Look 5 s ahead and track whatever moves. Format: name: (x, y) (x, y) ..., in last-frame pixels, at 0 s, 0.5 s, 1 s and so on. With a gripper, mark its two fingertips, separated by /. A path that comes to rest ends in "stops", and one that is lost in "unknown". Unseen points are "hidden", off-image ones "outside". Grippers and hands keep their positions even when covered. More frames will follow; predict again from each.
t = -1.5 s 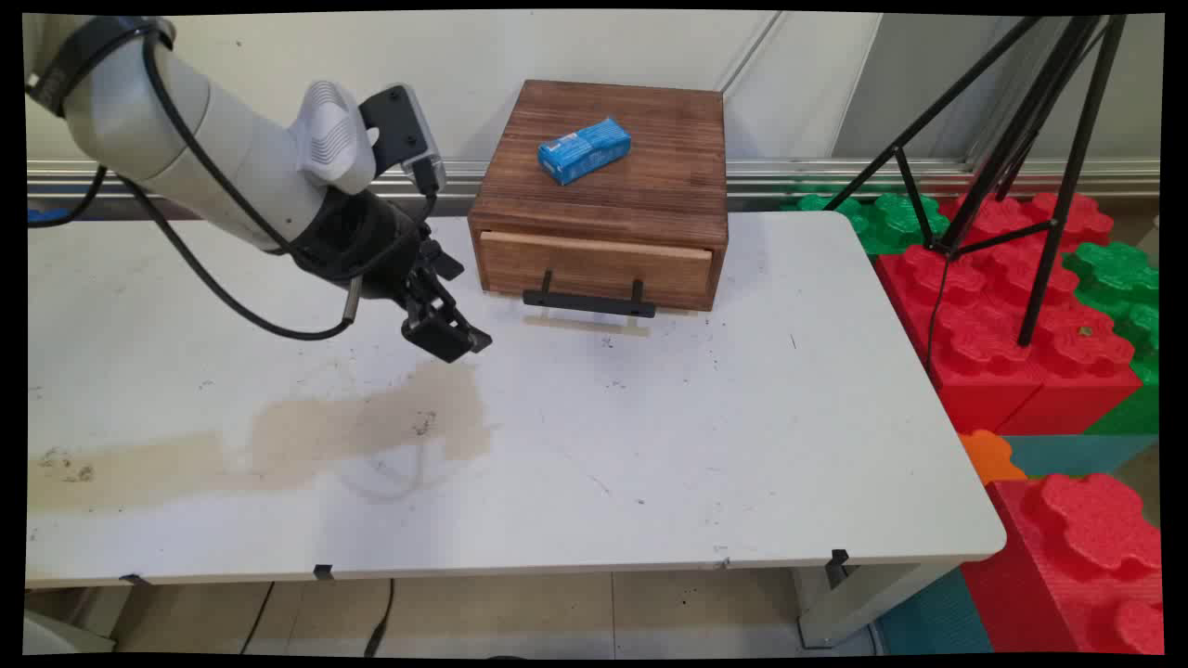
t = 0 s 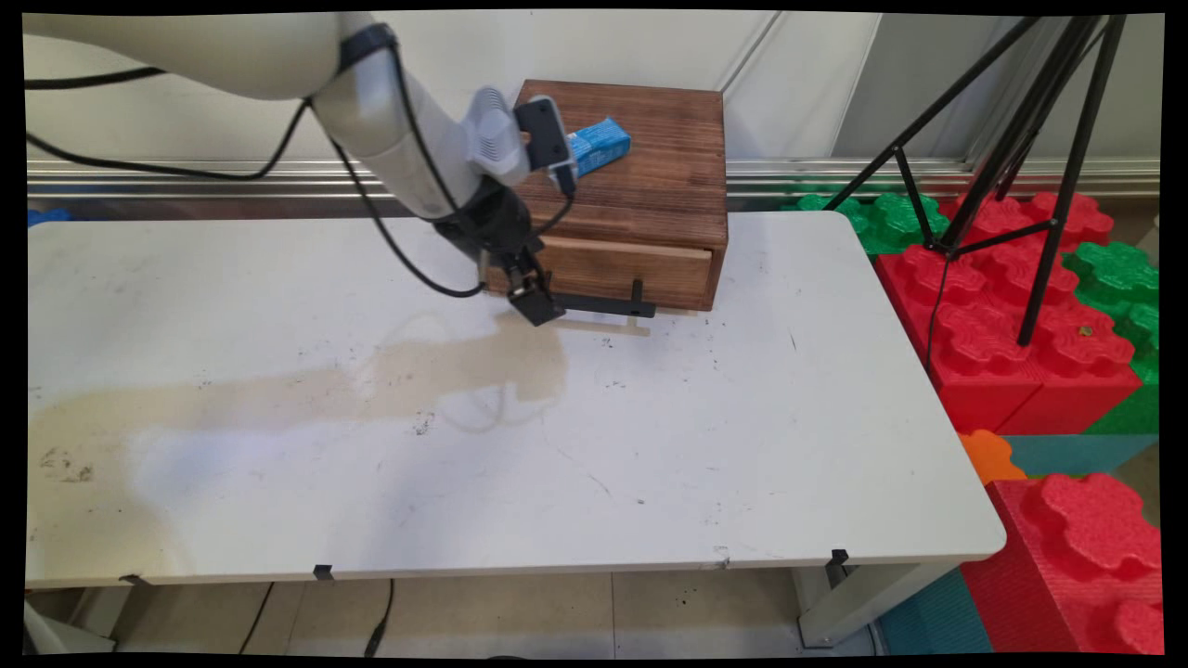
wooden drawer with black handle: (601, 217) (601, 217) (601, 217) (601, 218) (601, 221) (601, 225) (599, 238) (597, 253) (595, 272) (593, 292) (590, 312)
robot gripper: (561, 314)/(544, 258) (577, 325)/(560, 269) (592, 336)/(577, 280) (606, 348)/(591, 291) (609, 360)/(594, 301) (612, 372)/(597, 311) (607, 391)/(592, 328) (601, 412)/(587, 346) (591, 440)/(578, 371) (580, 468)/(569, 397) (570, 497)/(560, 423)

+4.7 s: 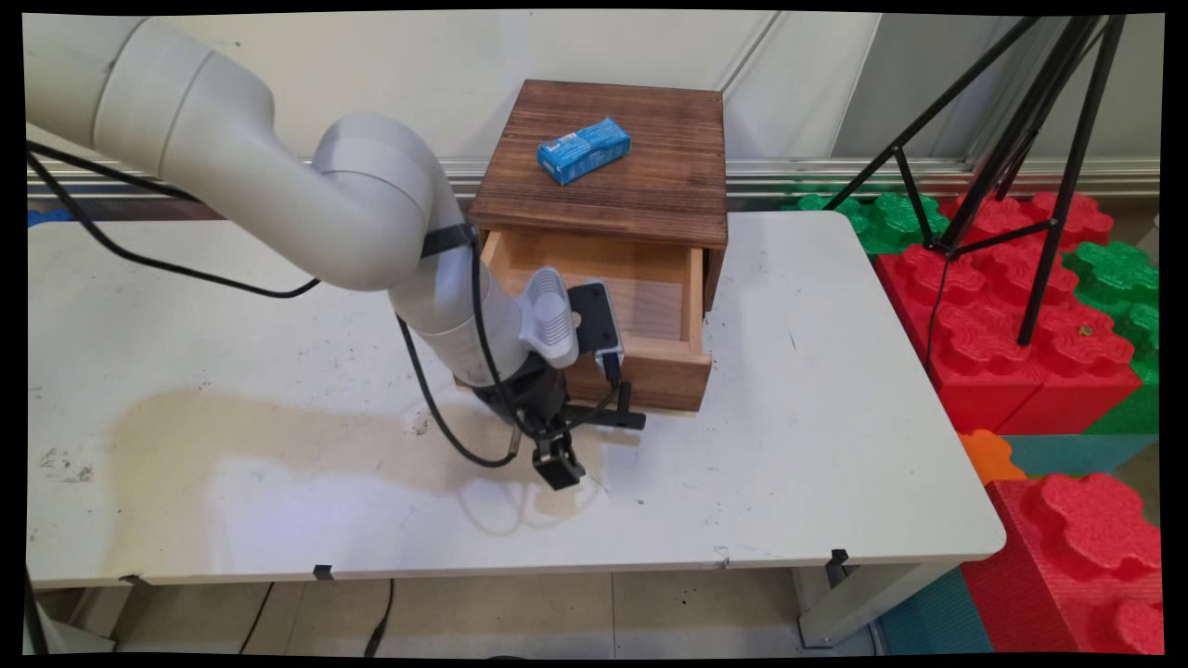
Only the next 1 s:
wooden drawer with black handle: (592, 301) (589, 321) (587, 336)
robot gripper: (575, 481)/(564, 408) (566, 510)/(556, 434) (560, 533)/(551, 454)

